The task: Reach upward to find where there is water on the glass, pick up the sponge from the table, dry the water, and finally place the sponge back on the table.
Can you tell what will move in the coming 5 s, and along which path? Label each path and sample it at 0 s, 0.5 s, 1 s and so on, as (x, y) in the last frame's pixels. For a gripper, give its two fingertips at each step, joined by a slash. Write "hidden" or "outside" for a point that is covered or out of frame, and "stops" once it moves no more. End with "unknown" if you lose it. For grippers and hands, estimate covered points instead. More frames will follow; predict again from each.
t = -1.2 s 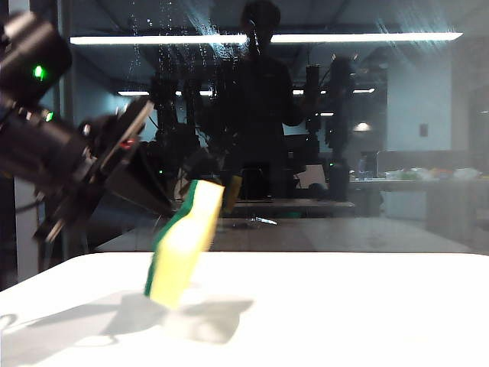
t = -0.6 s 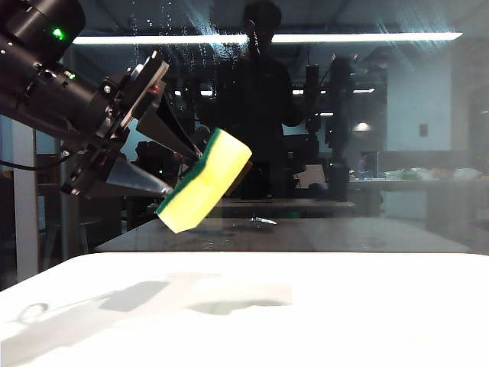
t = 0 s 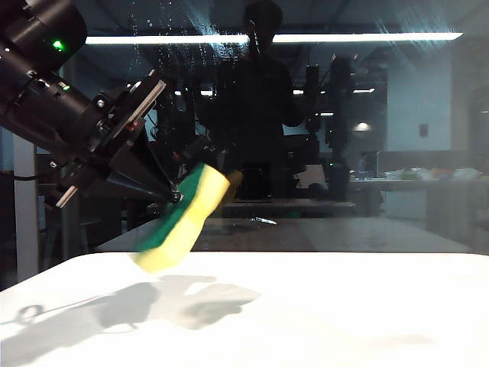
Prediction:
yellow and green sponge: (182, 219) (173, 274) (174, 294) stops
robot's left gripper: (174, 204)/(180, 198) (125, 249)/(186, 206) (139, 240)/(176, 212) (115, 145)/(146, 129) (5, 98)/(40, 89) outside outside outside outside outside outside

